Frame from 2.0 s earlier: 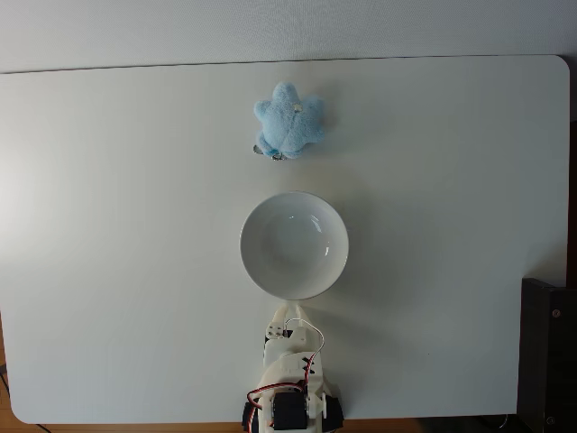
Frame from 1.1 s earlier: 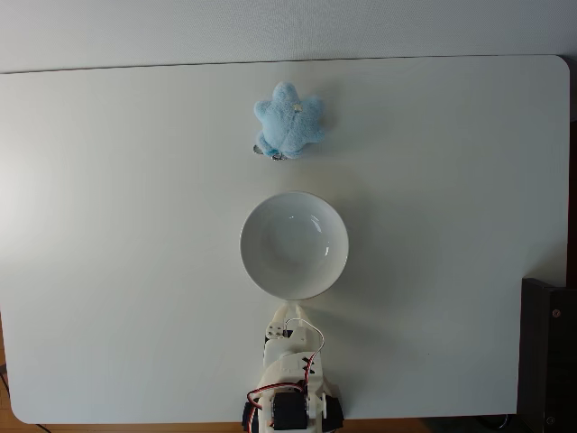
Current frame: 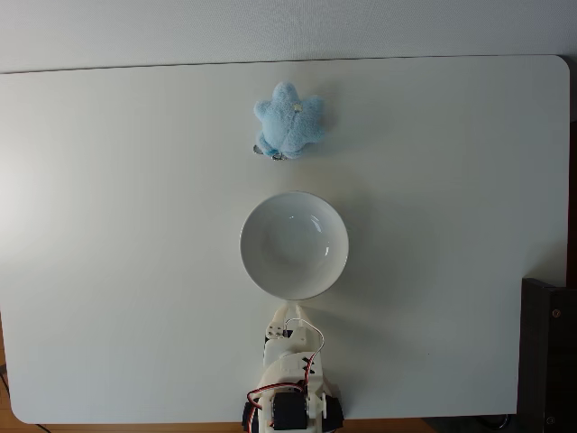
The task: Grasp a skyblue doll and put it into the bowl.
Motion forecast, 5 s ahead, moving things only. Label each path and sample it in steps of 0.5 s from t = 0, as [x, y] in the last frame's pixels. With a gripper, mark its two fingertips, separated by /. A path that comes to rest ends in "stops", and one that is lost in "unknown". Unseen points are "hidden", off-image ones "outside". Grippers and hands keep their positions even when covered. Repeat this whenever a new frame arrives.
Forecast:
gripper: [296, 289]/[291, 289] [296, 289]/[291, 289] [296, 288]/[273, 289] [296, 282]/[267, 282] [297, 314]/[237, 314] [298, 339]/[203, 339] [299, 315]/[200, 315] [299, 227]/[201, 228] [312, 115]/[214, 114] [324, 75]/[246, 72] [318, 96]/[254, 93]

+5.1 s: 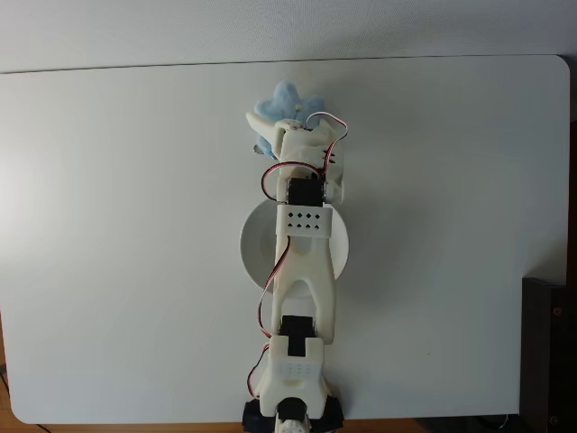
sky-blue plush doll: [289, 122] [291, 124] [294, 121] [307, 112] [306, 124] [294, 160] [288, 221] [291, 239] [292, 237] [288, 236] [283, 235]
gripper: [318, 99]/[255, 97] [316, 108]/[257, 105] [321, 104]/[297, 103] [326, 88]/[312, 88] [333, 69]/[315, 67] [318, 120]/[297, 119] [309, 178]/[288, 178] [304, 203]/[288, 203] [303, 204]/[288, 204] [303, 206]/[289, 206] [303, 207]/[251, 207]

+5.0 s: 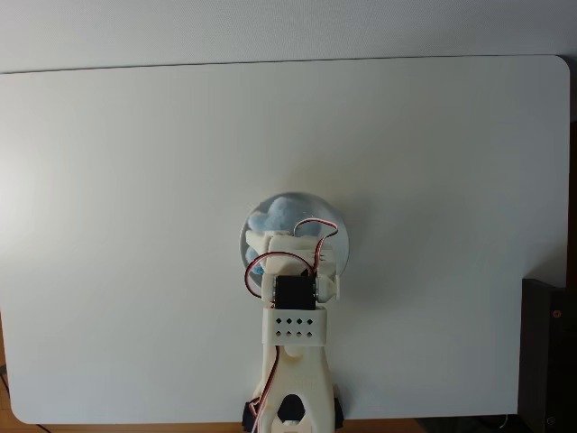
gripper: [303, 207]/[251, 207] [315, 212]/[240, 208] [316, 202]/[307, 202] [321, 242]/[319, 242] [284, 301]/[281, 301] [287, 280]/[285, 280] [287, 280]/[286, 280] [290, 306]/[288, 306] stops

